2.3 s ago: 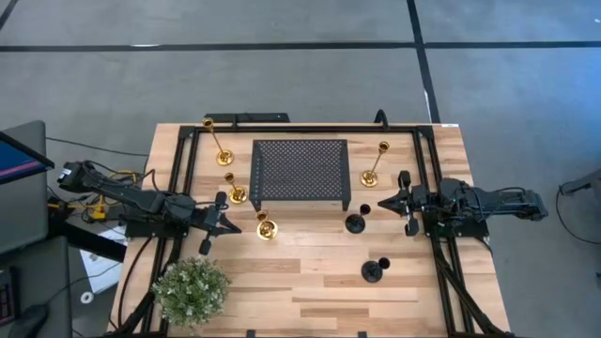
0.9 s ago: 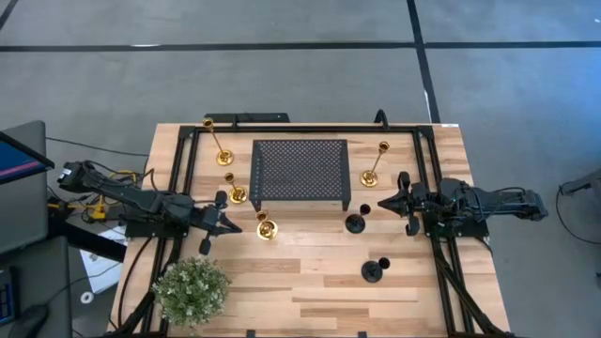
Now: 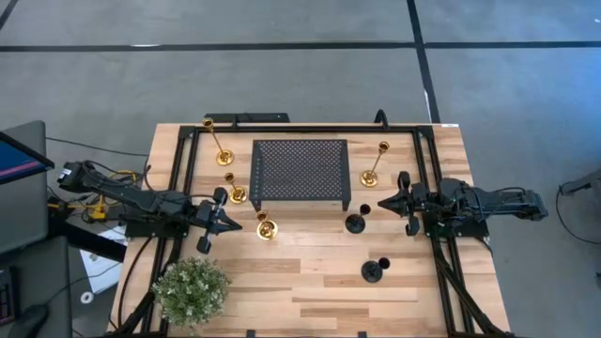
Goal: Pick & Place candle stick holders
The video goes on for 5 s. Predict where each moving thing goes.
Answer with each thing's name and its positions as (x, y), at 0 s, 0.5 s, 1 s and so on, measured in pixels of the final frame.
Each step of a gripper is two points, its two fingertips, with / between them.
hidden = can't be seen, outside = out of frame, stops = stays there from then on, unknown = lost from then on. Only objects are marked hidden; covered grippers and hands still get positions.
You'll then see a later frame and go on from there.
robot's left gripper: (242, 228)/(242, 228) (244, 213)/(244, 214) (243, 203)/(243, 203) (242, 192)/(242, 192) (240, 186)/(241, 186) stops
robot's right gripper: (378, 203)/(378, 203) (378, 203)/(378, 203) (379, 192)/(379, 192) (386, 174)/(386, 174) (386, 170)/(386, 170) (385, 167)/(388, 163) (382, 168)/(386, 163) (381, 165)/(386, 160) (377, 161)/(383, 157) (375, 156)/(381, 153) (378, 152)/(378, 152)

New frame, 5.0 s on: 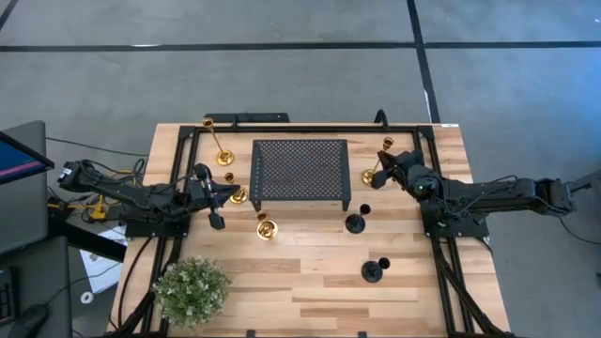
tall gold candlestick holder: (377, 162) (375, 154) (372, 133) (347, 132) (321, 131) (323, 131) stops
robot's right gripper: (378, 152)/(378, 152) (374, 146)/(374, 145) (369, 124)/(370, 124) (339, 119)/(339, 119) (317, 120)/(317, 120) (319, 121)/(319, 121) (320, 121)/(320, 121) (319, 124)/(321, 120) (334, 127)/(337, 118) (366, 144)/(367, 141) (366, 157)/(366, 157)

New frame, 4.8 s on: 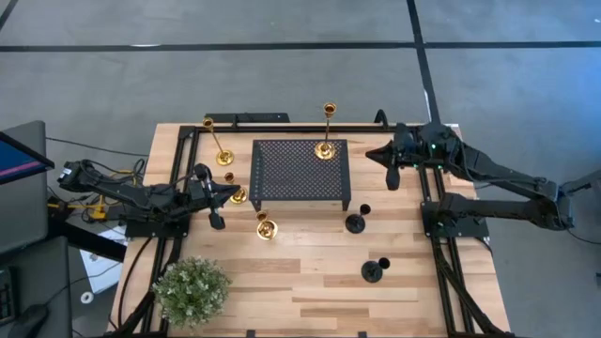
robot's left gripper: (241, 186)/(241, 186) (241, 186)/(241, 186) (225, 162)/(226, 162) (212, 154)/(213, 154) (214, 155)/(214, 155) (241, 186)/(241, 186) (254, 185)/(254, 185) (254, 141)/(254, 141) (225, 137)/(225, 137) (215, 141)/(215, 141) (210, 145)/(210, 145)

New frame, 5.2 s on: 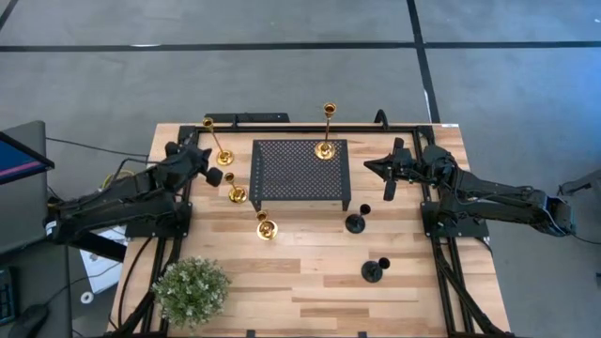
robot's left gripper: (211, 149)/(211, 149) (206, 143)/(207, 143) (209, 142)/(209, 142) (200, 139)/(208, 141) (201, 138)/(216, 140) (200, 135)/(215, 136) (202, 132)/(217, 133) (208, 131)/(221, 132) (208, 128)/(216, 129) (216, 129)/(216, 129) (219, 124)/(219, 124)

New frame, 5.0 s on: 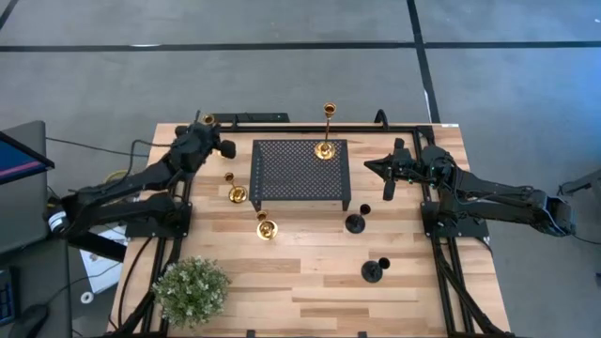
tall gold candlestick holder: (217, 136) (217, 118) (249, 126) (259, 130) (269, 134) (274, 136) stops
robot's left gripper: (219, 124)/(219, 124) (220, 107)/(220, 108) (254, 113)/(254, 113) (275, 122)/(275, 122) (278, 123)/(278, 124) (280, 124)/(280, 125) (282, 123)/(282, 124) (281, 121)/(282, 124) (277, 116)/(281, 123) (275, 114)/(283, 125) (274, 113)/(284, 127)

